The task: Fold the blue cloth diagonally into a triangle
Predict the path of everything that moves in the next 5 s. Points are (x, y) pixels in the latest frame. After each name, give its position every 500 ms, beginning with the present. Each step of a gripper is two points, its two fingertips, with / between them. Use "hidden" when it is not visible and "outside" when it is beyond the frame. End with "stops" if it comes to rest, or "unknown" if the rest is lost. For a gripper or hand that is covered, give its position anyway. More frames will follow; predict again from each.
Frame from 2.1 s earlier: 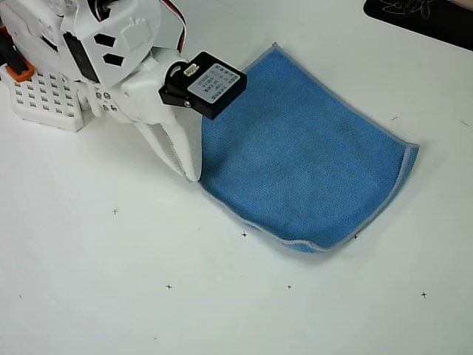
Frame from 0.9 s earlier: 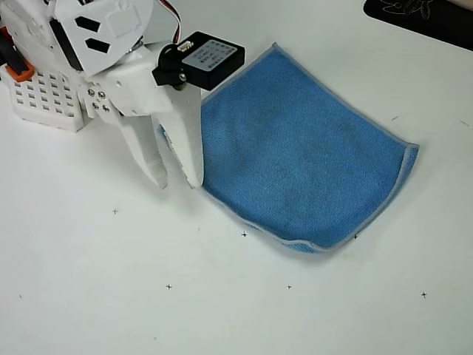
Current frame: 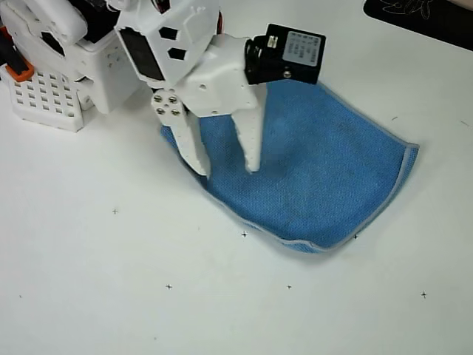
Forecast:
gripper: (255, 175)/(218, 176) (321, 178)/(281, 185) (361, 173)/(321, 182) (402, 157)/(363, 168) (426, 149)/(389, 160) (431, 148)/(395, 158) (426, 145)/(390, 154) (431, 148)/(400, 155) (430, 148)/(411, 152) (428, 153)/(428, 153) (420, 150)/(420, 150)

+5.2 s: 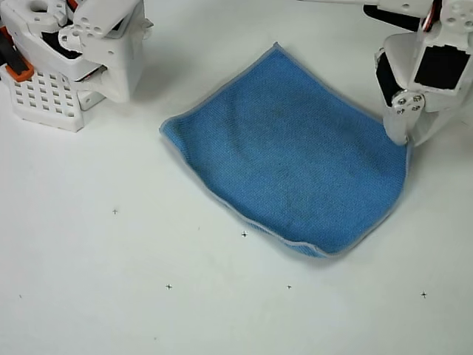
blue cloth: (290, 154) (291, 153) (279, 158) (264, 155) (251, 152) (244, 151) (241, 154) (239, 154) stops
gripper: (410, 144)/(410, 144) (413, 129)/(413, 129) (310, 151)/(310, 151) (255, 144)/(255, 144) (204, 114)/(204, 114) (176, 114)/(176, 114) (207, 132)/(196, 129) (210, 139)/(176, 131) (189, 154)/(157, 145) (192, 164)/(162, 157) (203, 165)/(173, 162)

